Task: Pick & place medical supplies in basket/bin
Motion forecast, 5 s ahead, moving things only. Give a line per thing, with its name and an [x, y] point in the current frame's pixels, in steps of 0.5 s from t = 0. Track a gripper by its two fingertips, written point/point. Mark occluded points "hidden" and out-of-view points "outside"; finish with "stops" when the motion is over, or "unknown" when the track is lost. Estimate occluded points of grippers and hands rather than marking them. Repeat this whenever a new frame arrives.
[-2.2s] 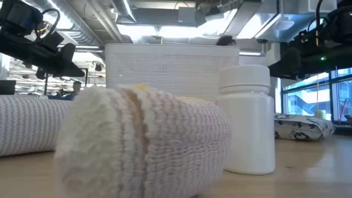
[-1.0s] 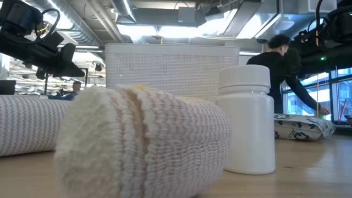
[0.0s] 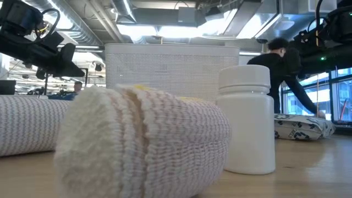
robot's right gripper: [261, 72]/[267, 75] [261, 72]/[267, 75] [261, 72]/[267, 75] [261, 72]/[267, 75] [261, 72]/[267, 75] [261, 72]/[267, 75] [261, 72]/[267, 75] [261, 72]/[267, 75] [261, 72]/[267, 75] [260, 64]/[267, 71] [258, 38]/[260, 51]

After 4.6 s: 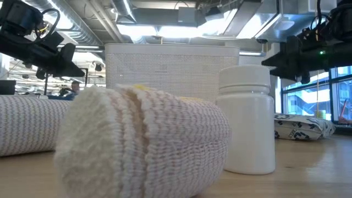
white packet with dark print: [300, 127] [300, 127] [300, 127] [300, 127] [300, 127] [297, 127] [286, 126] [277, 125] [267, 124] [264, 124] [263, 124]
robot's right gripper: [260, 64]/[267, 73] [257, 38]/[260, 50] [271, 53]/[284, 63] [303, 83]/[329, 90] [302, 104]/[335, 116] [301, 128]/[333, 143] [285, 124]/[310, 137] [282, 125]/[303, 132] [278, 127]/[290, 125] [272, 125]/[290, 131] [269, 125]/[279, 126]

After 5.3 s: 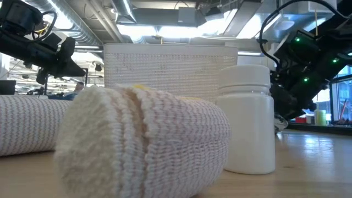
white packet with dark print: [262, 123] [261, 123] [259, 123] [257, 123] [246, 122] [241, 121] [241, 120] [225, 92] [204, 57] [183, 39] [167, 79]
white perforated basket: [171, 90] [168, 90] [165, 90] [162, 90] [150, 89] [138, 89] [138, 89] [138, 89] [139, 89] [140, 89] [143, 89]
robot's right gripper: [268, 125]/[274, 125] [264, 123]/[270, 126] [263, 124]/[271, 129] [259, 121]/[274, 131] [239, 122]/[252, 134] [241, 129]/[244, 132] [239, 119]/[242, 122] [244, 95]/[246, 96] [236, 31]/[236, 31] [188, 32]/[188, 32] [171, 74]/[171, 74]

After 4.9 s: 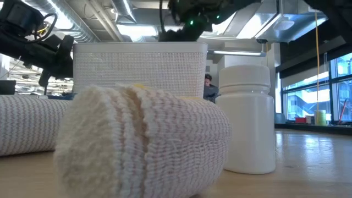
white packet with dark print: [165, 74] [175, 96] hidden hidden hidden hidden hidden hidden hidden hidden hidden
white perforated basket: [140, 89] [154, 90] [163, 90] stops
robot's right gripper: [168, 67]/[168, 67] [183, 86]/[183, 86] [190, 91]/[188, 88] [183, 64]/[182, 60] [184, 24]/[183, 27] [227, 32]/[228, 37] [234, 63]/[232, 67] [234, 58]/[233, 65] [237, 51]/[234, 67] [239, 68]/[238, 78] [244, 89]/[242, 94]

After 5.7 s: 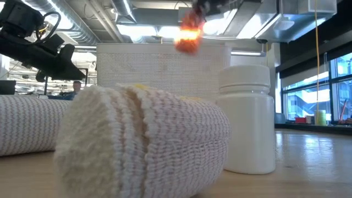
orange pill bottle: [190, 33] [169, 1] hidden hidden hidden hidden hidden hidden hidden hidden hidden
robot's left gripper: [83, 79]/[85, 78] [83, 79]/[85, 78] [83, 78]/[85, 77] [83, 77]/[86, 76] [83, 77]/[86, 76] [83, 77]/[86, 76] [83, 77]/[85, 76] [83, 79]/[85, 78] [84, 77]/[86, 76] [86, 71]/[88, 69] [86, 71]/[88, 69]
robot's right gripper: [196, 7]/[196, 12] [178, 6]/[180, 9] [183, 66]/[184, 69] [196, 98]/[197, 103] [198, 103]/[200, 107] [198, 98]/[201, 100] [197, 33]/[201, 41] [251, 24]/[257, 31] outside outside outside

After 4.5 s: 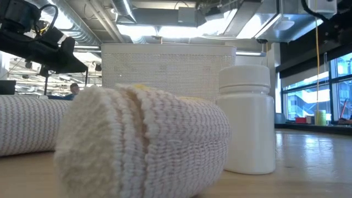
robot's right gripper: outside outside outside outside outside outside outside outside outside [327, 82]/[343, 90] outside/[226, 7]

